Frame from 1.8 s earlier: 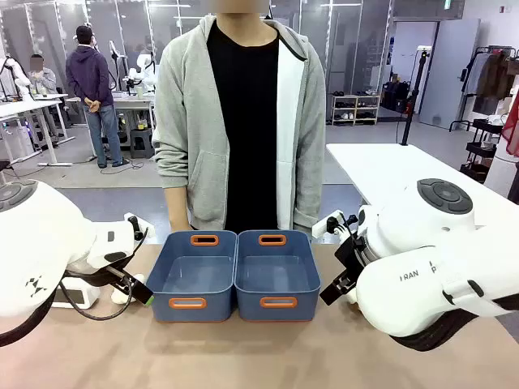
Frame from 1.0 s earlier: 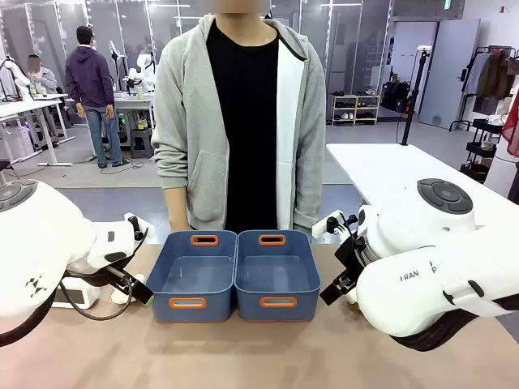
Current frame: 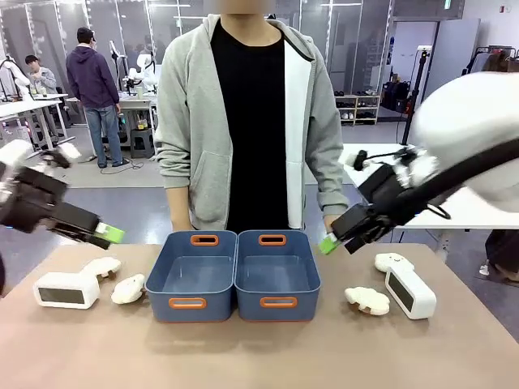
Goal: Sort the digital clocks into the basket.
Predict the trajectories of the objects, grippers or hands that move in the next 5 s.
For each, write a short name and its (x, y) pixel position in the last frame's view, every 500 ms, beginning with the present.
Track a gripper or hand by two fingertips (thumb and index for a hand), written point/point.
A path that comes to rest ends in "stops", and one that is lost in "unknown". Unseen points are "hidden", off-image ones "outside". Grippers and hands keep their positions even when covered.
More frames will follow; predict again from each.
white cloud plush toy: (393, 263) (393, 263) (392, 263) (368, 258) (310, 246) (252, 234) (208, 252) (200, 277) stops
hand on the left: (194, 250)/(185, 261) (202, 247)/(193, 258) (209, 244)/(201, 256) (213, 242)/(205, 254) (211, 241)/(203, 253) (209, 240)/(201, 251) (204, 234)/(198, 245) (202, 229)/(197, 240) (203, 237)/(196, 249) (198, 250)/(191, 262) (198, 251)/(190, 264)
hand on the right: (328, 235)/(337, 245) (347, 245)/(366, 253) (366, 254)/(395, 262) (355, 255)/(385, 263) (299, 241)/(318, 253) (242, 228)/(250, 243) (195, 251)/(202, 264) (191, 240)/(192, 252) (268, 218)/(267, 227) (300, 226)/(303, 235) (305, 234)/(309, 245)
robot's left gripper: (124, 242)/(114, 244) (14, 216)/(31, 237) outside outside outside outside outside outside outside (51, 225)/(25, 237) (63, 241)/(39, 246)
robot's right gripper: (345, 251)/(321, 250) (419, 246)/(415, 219) outside outside stops

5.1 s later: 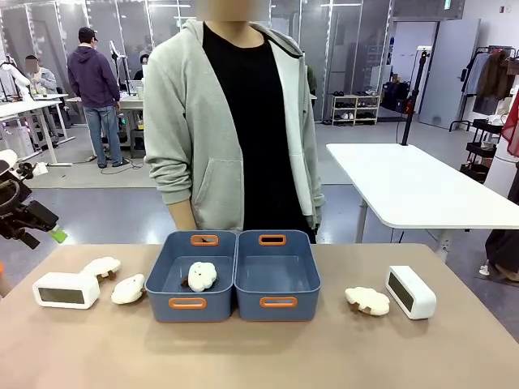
white digital clock: (66, 290) (66, 290) (66, 290) (66, 290) (66, 290) (66, 290) (66, 290) (66, 290) (66, 290) (65, 288) (59, 277)
white cloud plush toy: (129, 289) (129, 289) (129, 289) (129, 289) (129, 289) (129, 289) (149, 254) (174, 237) (206, 280) stops
hand on the left: (198, 251)/(191, 263) (208, 246)/(201, 258) (217, 241)/(211, 253) (217, 233)/(211, 246) (180, 228)/(170, 234) (135, 274)/(117, 279) (157, 243)/(139, 257) (185, 229)/(169, 249) (224, 274)/(217, 291) (225, 270)/(217, 285) (204, 249)/(195, 262)
hand on the right: (308, 236)/(311, 247) (312, 245)/(316, 257) (316, 255)/(321, 267) (312, 261)/(318, 273) (307, 259)/(313, 271) (308, 250)/(313, 263) (311, 245)/(315, 256) (315, 241)/(318, 250) (322, 241)/(325, 249) (331, 237)/(333, 243) (320, 235)/(322, 242)
robot's left gripper: (63, 241)/(39, 246) (51, 252)/(40, 241) (43, 287)/(63, 262) (54, 288)/(81, 264) (63, 297)/(69, 291) (62, 299)/(68, 294) (59, 303)/(71, 290) (59, 303)/(71, 290) (59, 303)/(71, 290) (59, 303)/(71, 290) (56, 298)/(68, 286)

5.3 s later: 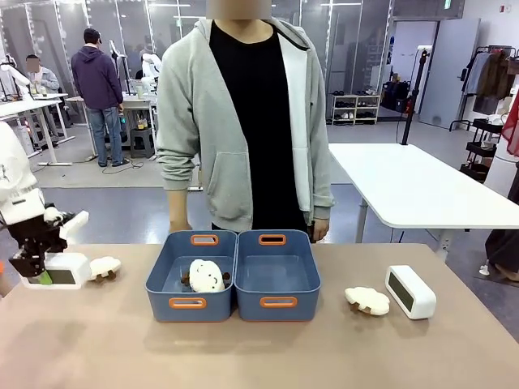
white digital clock: (55, 271) (106, 232) (203, 216) (258, 232) (275, 254) (271, 266) (269, 271) stops
hand on the left: (191, 236)/(182, 248) (207, 236)/(200, 250) (225, 240)/(218, 253) (233, 241)/(226, 253) (235, 239)/(228, 252) (217, 240)/(209, 253) (209, 239)/(201, 252) (211, 238)/(203, 250) (214, 237)/(205, 249) stops
hand on the right: (314, 234)/(315, 241) (310, 237)/(313, 245) (319, 244)/(322, 253) (330, 248)/(334, 258) (332, 250)/(336, 260) (317, 249)/(320, 258) (314, 241)/(318, 249) (327, 237)/(330, 246) (342, 239)/(345, 250) (345, 242)/(348, 253) (344, 243)/(346, 254)
robot's left gripper: (48, 283)/(62, 271) (93, 248)/(106, 235) (212, 222)/(220, 210) (264, 245)/(269, 234) (273, 266)/(275, 254) (272, 266)/(275, 250) (277, 245)/(276, 229) (266, 219)/(262, 207) (266, 219)/(262, 207) (258, 208)/(252, 200) (246, 200)/(241, 197)

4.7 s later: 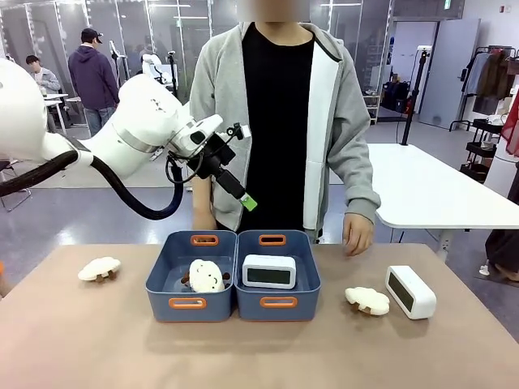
white cloud plush toy: (208, 278) (208, 278) (208, 278) (208, 278) (208, 278) (208, 278) (208, 278) (208, 278) (210, 288) stops
white cloud plush toy: (367, 301) (367, 301) (367, 301) (367, 301) (364, 298) (348, 278) (300, 252) (214, 234) (205, 254) (214, 265) (223, 267)
hand on the left: (216, 236)/(208, 248) (216, 235)/(208, 247) (215, 234)/(208, 246) (214, 233)/(208, 245) (213, 230)/(206, 243) (211, 231)/(204, 243) (206, 231)/(199, 243) (196, 228)/(191, 241) (194, 225)/(189, 239) (210, 229)/(204, 242) (199, 230)/(192, 242)
hand on the right: (345, 243)/(348, 254) (342, 243)/(345, 254) (341, 246)/(345, 260) (346, 262)/(361, 278) (342, 281)/(361, 297) (332, 272)/(346, 287) (289, 248)/(297, 262) (204, 229)/(209, 246) (191, 237)/(202, 250) (259, 230)/(264, 240) (310, 226)/(310, 234)
robot's left gripper: (254, 208)/(249, 201) (238, 183)/(234, 189) (128, 175)/(136, 198) (28, 219)/(39, 244) outside/(4, 253) (1, 227)/(11, 254) stops
robot's right gripper: outside outside outside outside outside outside outside outside (476, 273)/(440, 270) (463, 284)/(427, 286) (453, 278)/(417, 280)

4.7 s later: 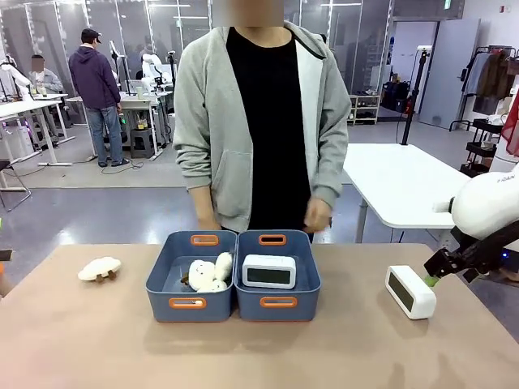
white digital clock: (410, 292) (412, 292) (414, 292) (416, 292) (387, 264) (346, 251) (304, 254) (292, 259) (294, 274) (291, 275) (287, 279)
white cloud plush toy: (101, 269) (101, 269) (101, 269) (101, 269) (101, 270) (109, 266) (133, 246) (164, 242) (199, 280) (197, 273) (186, 285)
hand on the left: (221, 232)/(215, 245) (185, 230)/(177, 239) (150, 227)/(140, 234) (114, 225)/(102, 229) (119, 248)/(93, 252) (128, 259)/(96, 268) (147, 241)/(120, 254) (177, 234)/(156, 249) (215, 276)/(196, 292) (208, 252)/(191, 269) (189, 247)/(175, 261)
hand on the right: (307, 224)/(307, 232) (312, 228)/(312, 236) (316, 232)/(318, 240) (320, 237)/(323, 244) (322, 235)/(323, 241) (324, 233)/(324, 240) (322, 233)/(323, 241) (320, 233)/(321, 241) outside outside outside
robot's right gripper: (465, 281)/(429, 283) (439, 277)/(404, 279) (432, 290)/(402, 291) (426, 301)/(404, 302) (414, 288)/(395, 287) (350, 263)/(336, 257) (298, 265)/(285, 258) (297, 269)/(283, 262) (305, 269)/(281, 257) (308, 264)/(283, 251) (311, 260)/(285, 247)

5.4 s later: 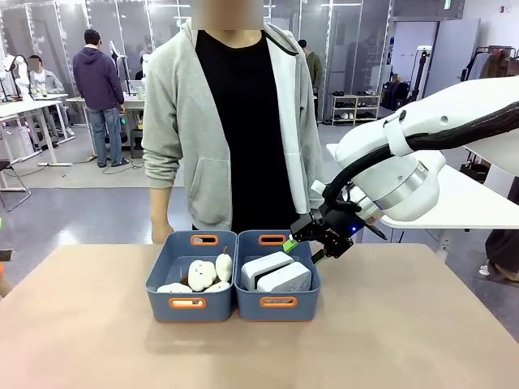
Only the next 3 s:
hand on the left: (173, 242)/(163, 254) (183, 242)/(174, 253) (198, 235)/(191, 248) (212, 228)/(207, 241) (221, 229)/(214, 242) (209, 232)/(201, 245) (204, 234)/(197, 247)
hand on the right: outside outside outside (317, 243)/(320, 252) (320, 249)/(324, 259) (309, 253)/(313, 263) (305, 254)/(309, 264)
robot's right gripper: (311, 262)/(285, 249) (311, 262)/(285, 249) (311, 261)/(286, 248) (381, 223)/(362, 199) (487, 224)/(490, 182) (512, 251)/outside (516, 246)/outside

